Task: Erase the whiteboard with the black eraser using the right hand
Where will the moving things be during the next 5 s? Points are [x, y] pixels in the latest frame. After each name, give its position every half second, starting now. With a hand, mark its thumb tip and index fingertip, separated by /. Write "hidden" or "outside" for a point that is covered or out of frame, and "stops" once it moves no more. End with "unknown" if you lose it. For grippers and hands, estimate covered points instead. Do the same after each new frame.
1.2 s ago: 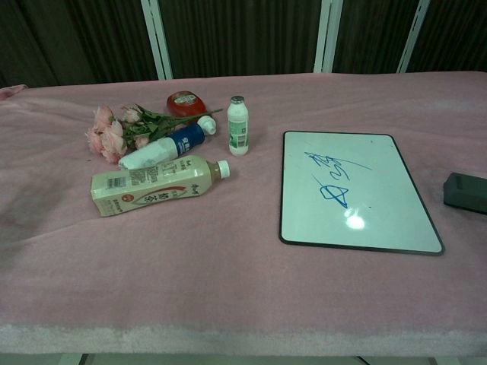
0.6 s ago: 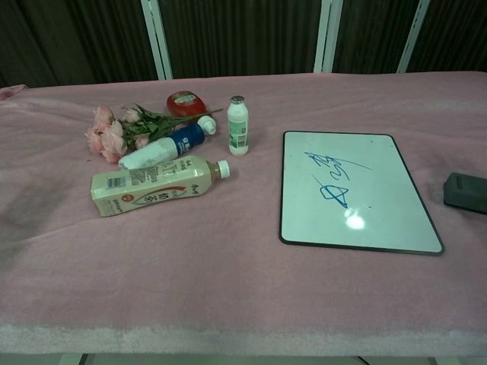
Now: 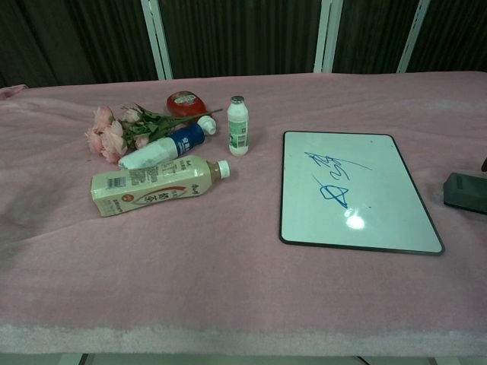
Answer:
black eraser: [479, 195] [479, 195] [471, 192] [443, 158] [396, 134] [354, 139] [347, 148] [335, 154] [319, 166] [318, 187] [339, 194]
five-fingered robot hand: [485, 207]/[482, 170] outside [472, 205]/[481, 179] [441, 171]/[451, 144] [391, 146]/[401, 119] [346, 150]/[359, 126] [338, 158]/[352, 135] [326, 162]/[341, 141] [311, 176]/[323, 153] [311, 201]/[320, 173] [333, 210]/[340, 179]

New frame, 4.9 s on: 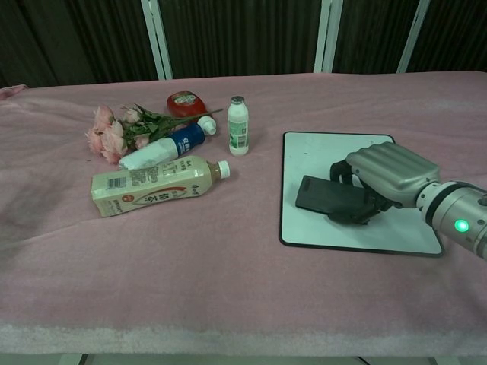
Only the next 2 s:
black eraser: [335, 200] [355, 172] [384, 154] [411, 119] [460, 154]
five-fingered robot hand: [329, 216]/[336, 185] [348, 185]/[358, 158] [377, 167]/[389, 141] [402, 132]/[417, 106] [458, 169]/[467, 141]

